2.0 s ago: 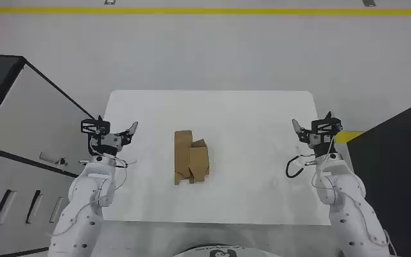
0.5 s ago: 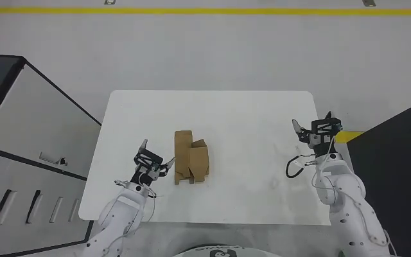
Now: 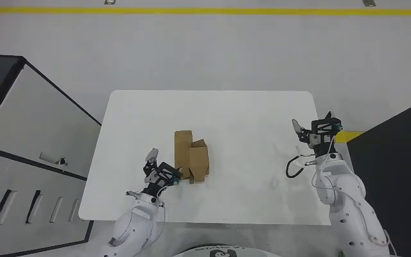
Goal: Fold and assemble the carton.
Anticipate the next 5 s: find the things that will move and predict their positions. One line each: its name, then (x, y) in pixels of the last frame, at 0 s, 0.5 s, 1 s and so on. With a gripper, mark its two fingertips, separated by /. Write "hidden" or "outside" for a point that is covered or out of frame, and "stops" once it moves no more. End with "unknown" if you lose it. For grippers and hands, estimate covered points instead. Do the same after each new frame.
brown cardboard carton: (191, 159) (191, 159) (191, 159) (190, 158) (188, 155) (188, 155) (188, 155) (188, 155) (189, 154) (193, 152) (202, 151)
robot's left gripper: (151, 148)/(182, 168) (172, 157)/(191, 180) (176, 161)/(194, 183) (176, 159)/(193, 181) (166, 159)/(183, 180) (170, 157)/(185, 175) (174, 157)/(187, 173) (177, 158)/(186, 170) (178, 163)/(181, 166) (182, 155)/(182, 155) (189, 155)/(189, 155)

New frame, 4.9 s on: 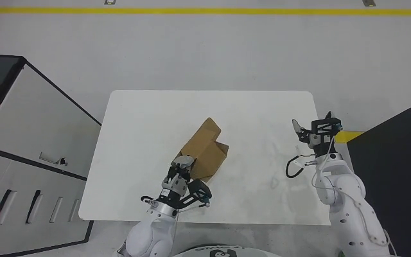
brown cardboard carton: (202, 154) (206, 144) (212, 140) (214, 142) (214, 140) (225, 141) (234, 147) (244, 154) (247, 147) (246, 136) (244, 132)
robot's left gripper: (189, 155)/(189, 155) (191, 146)/(191, 146) (191, 141)/(191, 141) (190, 142)/(191, 142) (189, 141)/(189, 142) (199, 137)/(199, 137) (208, 142)/(208, 142) (217, 152)/(218, 152) (226, 143)/(226, 143) (223, 138)/(223, 138) (222, 143)/(222, 143)

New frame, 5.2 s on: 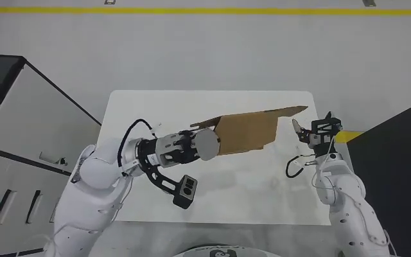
brown cardboard carton: (243, 131) (240, 136) (234, 133) (228, 128) (227, 132) (225, 131) (220, 129) (218, 127) (215, 128) (215, 133) (216, 138)
robot's left gripper: (221, 139)/(221, 139) (217, 133)/(218, 133) (207, 118)/(207, 118) (208, 120)/(208, 120) (206, 122)/(206, 122) (206, 122)/(206, 122) (202, 119)/(202, 120) (198, 117)/(198, 117) (197, 119)/(197, 120) (196, 127)/(196, 127) (199, 129)/(199, 129)
robot's right gripper: (290, 121)/(333, 115) (290, 121)/(333, 115) (290, 121)/(333, 115) (290, 121)/(333, 115) (290, 122)/(332, 115) (276, 143)/(295, 124) (271, 160)/(274, 144) (271, 169)/(266, 158) (276, 173)/(264, 163) (290, 165)/(263, 161) (301, 142)/(262, 155)

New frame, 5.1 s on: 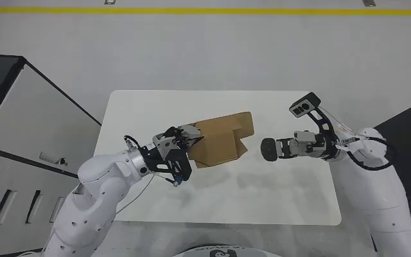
brown cardboard carton: (216, 139) (220, 141) (222, 142) (225, 144) (229, 147) (231, 149) (231, 148) (231, 146) (238, 136) (239, 132) (239, 132)
robot's left gripper: (200, 130)/(200, 130) (202, 132)/(202, 133) (204, 132)/(204, 133) (207, 133)/(207, 134) (211, 137)/(211, 137) (212, 138)/(212, 138) (211, 137)/(211, 138) (199, 113)/(209, 140) (177, 96)/(201, 140) (186, 105)/(196, 123) (191, 125)/(191, 125)
robot's right gripper: (297, 137)/(261, 152) (280, 121)/(250, 144) (267, 116)/(243, 141) (258, 139)/(238, 145) (250, 153)/(236, 151) (242, 157)/(235, 154) (235, 154)/(233, 153) (237, 147)/(237, 147) (250, 137)/(250, 137) (249, 131)/(249, 131) (247, 132)/(247, 132)

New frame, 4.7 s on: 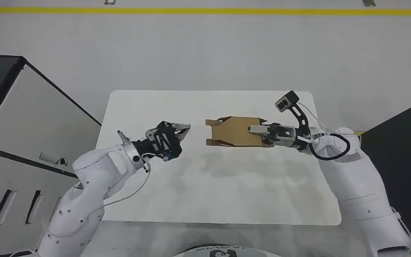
brown cardboard carton: (239, 132) (239, 133) (240, 133) (240, 133) (240, 133) (240, 133) (240, 133) (238, 133) (236, 134) (233, 134) (231, 135)
robot's left gripper: (190, 124)/(191, 125) (190, 132)/(190, 132) (197, 137)/(198, 137) (202, 140)/(202, 141) (202, 140)/(202, 141) (207, 140)/(207, 140) (207, 139)/(207, 139) (206, 134)/(207, 134) (206, 133)/(206, 133) (209, 136)/(209, 136) (213, 135)/(213, 135)
robot's right gripper: (247, 131)/(247, 131) (247, 132)/(247, 132) (247, 132)/(247, 132) (247, 132)/(247, 132) (247, 132)/(247, 132) (247, 132)/(247, 132) (247, 132)/(247, 132) (247, 132)/(246, 132) (244, 134)/(244, 134) (241, 133)/(241, 133) (238, 133)/(238, 133)

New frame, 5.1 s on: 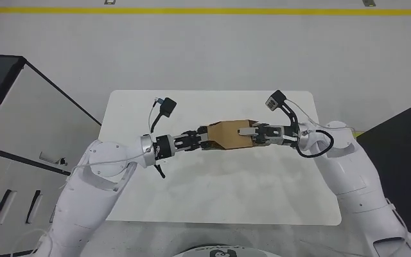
brown cardboard carton: (231, 135) (229, 137) (230, 139) (233, 138) (235, 137) (238, 135) (239, 134) (239, 132) stops
robot's left gripper: (214, 135)/(215, 135) (227, 140)/(227, 140) (224, 139)/(224, 139) (223, 140)/(223, 140) (223, 138)/(223, 138) (212, 133)/(213, 133) (210, 130)/(210, 130) (219, 134)/(220, 134) (226, 141)/(226, 141) (233, 150)/(233, 150) (240, 153)/(240, 153)
robot's right gripper: (238, 134)/(238, 134) (235, 136)/(235, 137) (235, 138)/(235, 138) (236, 138)/(235, 138) (239, 138)/(239, 138) (248, 133)/(248, 133) (252, 128)/(252, 128) (249, 131)/(248, 131) (248, 125)/(248, 126) stops

